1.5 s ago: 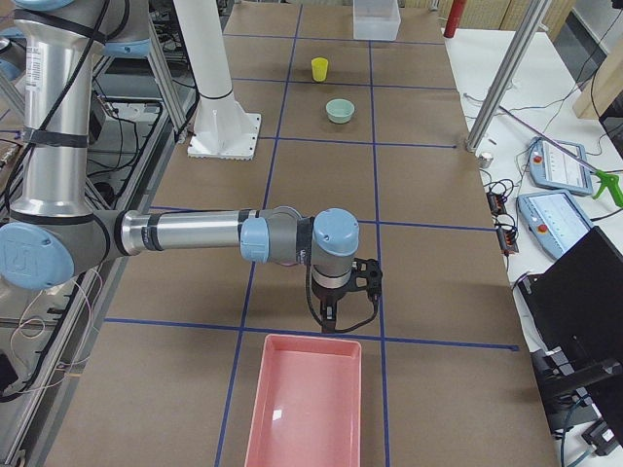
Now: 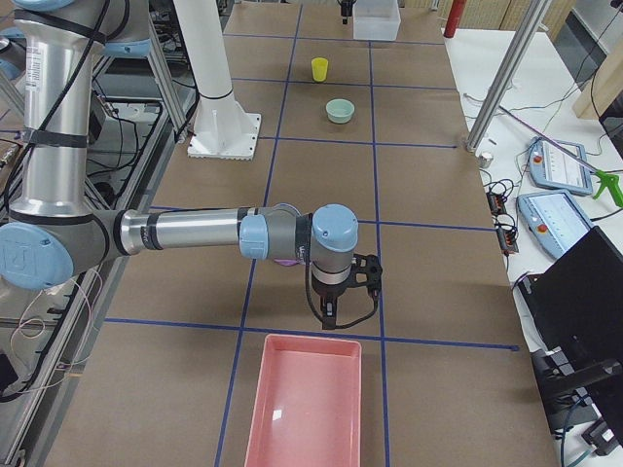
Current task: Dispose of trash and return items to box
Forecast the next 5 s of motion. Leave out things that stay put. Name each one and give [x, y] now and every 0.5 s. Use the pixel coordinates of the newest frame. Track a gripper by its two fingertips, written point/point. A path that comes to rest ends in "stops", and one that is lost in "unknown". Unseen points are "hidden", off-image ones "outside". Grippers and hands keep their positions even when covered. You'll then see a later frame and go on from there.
yellow cup: [319, 69] [319, 69] [319, 69] [319, 69] [319, 70] [323, 64] [338, 37] [352, 17] [358, 17] [365, 17] [370, 17]
robot's left gripper: [341, 7]/[336, 15] [329, 25]/[326, 35] [320, 40]/[317, 50] [316, 46]/[314, 57] [316, 52]/[314, 60] [311, 57]/[311, 58] [324, 28]/[324, 28] outside outside outside [361, 5]/[361, 5]
robot's right gripper: [327, 290]/[328, 324] [327, 290]/[327, 324] [327, 290]/[327, 323] [327, 289]/[327, 323] [327, 289]/[327, 322] [327, 286]/[328, 320] [332, 259]/[330, 290] [330, 224]/[326, 250] [327, 210]/[324, 234] stops

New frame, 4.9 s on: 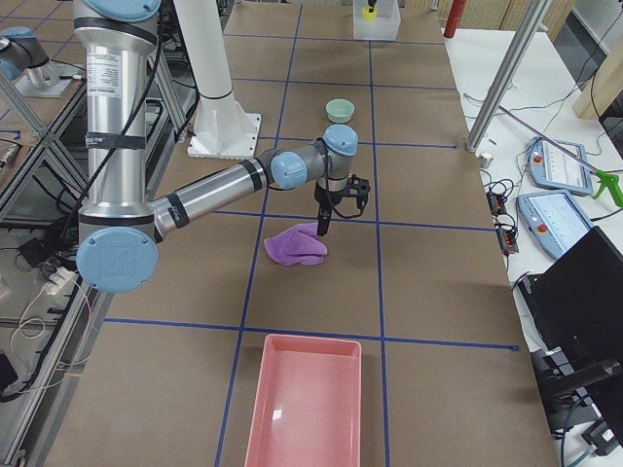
pale green bowl: [340, 111] [340, 111] [340, 111] [340, 111] [340, 111] [340, 111] [340, 111] [341, 111] [342, 111] [344, 111] [361, 83]
purple cloth: [295, 245] [295, 245] [295, 245] [297, 245] [299, 246] [301, 246] [315, 255] [322, 293] [317, 353] [312, 412] [295, 417]
robot's left gripper: [361, 3]/[361, 3] [362, 9]/[361, 10] [374, 1]/[371, 6] [371, 2]/[372, 8] [358, 25]/[361, 33] [343, 49]/[345, 59] [332, 71]/[336, 82] [331, 82]/[334, 93] [331, 92]/[334, 101] [334, 96]/[334, 96] [349, 68]/[350, 68]
robot's right gripper: [324, 212]/[321, 235] [319, 213]/[317, 235] [312, 211]/[311, 233] [305, 218]/[304, 239] [302, 228]/[301, 247] [304, 233]/[304, 235] [317, 239]/[317, 240] [340, 266]/[340, 267] [347, 344]/[347, 345] [325, 396]/[325, 398] [301, 405]/[303, 411]

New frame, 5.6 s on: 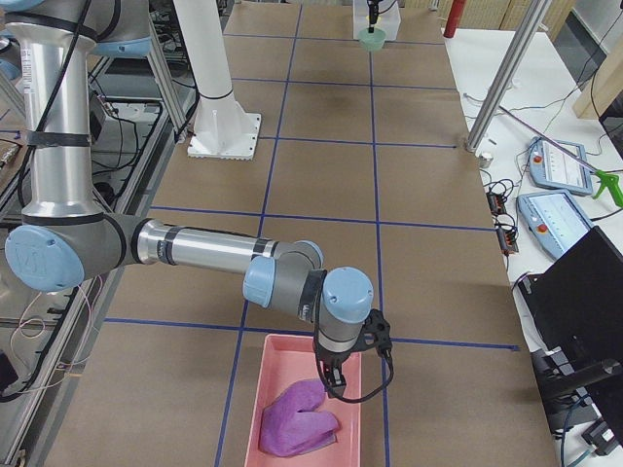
pale green bowl: [372, 39] [375, 13] [374, 2] [372, 3] [373, 3] [374, 3] [374, 7] [372, 14] stops
robot's left gripper: [363, 21]/[363, 21] outside outside outside outside outside outside outside outside outside outside
robot's right gripper: [323, 346]/[330, 385] [321, 293]/[323, 327] [323, 252]/[322, 282] [322, 242]/[322, 271] [322, 242]/[321, 271] [321, 242]/[321, 271] [321, 242]/[320, 271] [321, 241]/[321, 271] [321, 241]/[320, 270] [319, 245]/[319, 274] [317, 259]/[316, 288]

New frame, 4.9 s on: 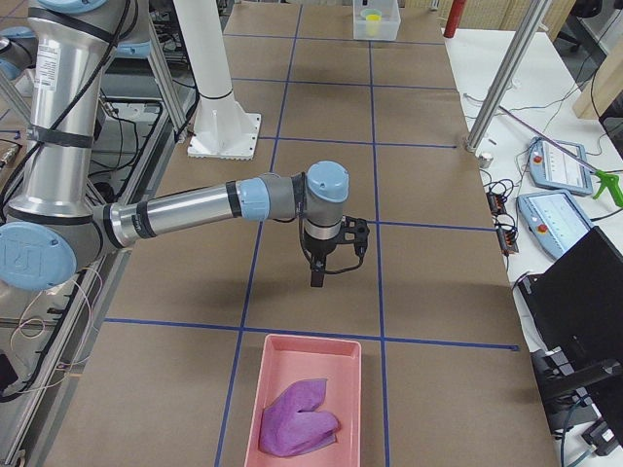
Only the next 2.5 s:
robot's left gripper: outside outside/[342, 1] outside/[338, 2] outside/[334, 4] outside/[333, 3] outside/[329, 1]
robot's right gripper: [318, 257]/[316, 287] [317, 263]/[315, 294] [317, 264]/[315, 295] [319, 266]/[318, 296] [322, 265]/[321, 295] [329, 265]/[329, 296]

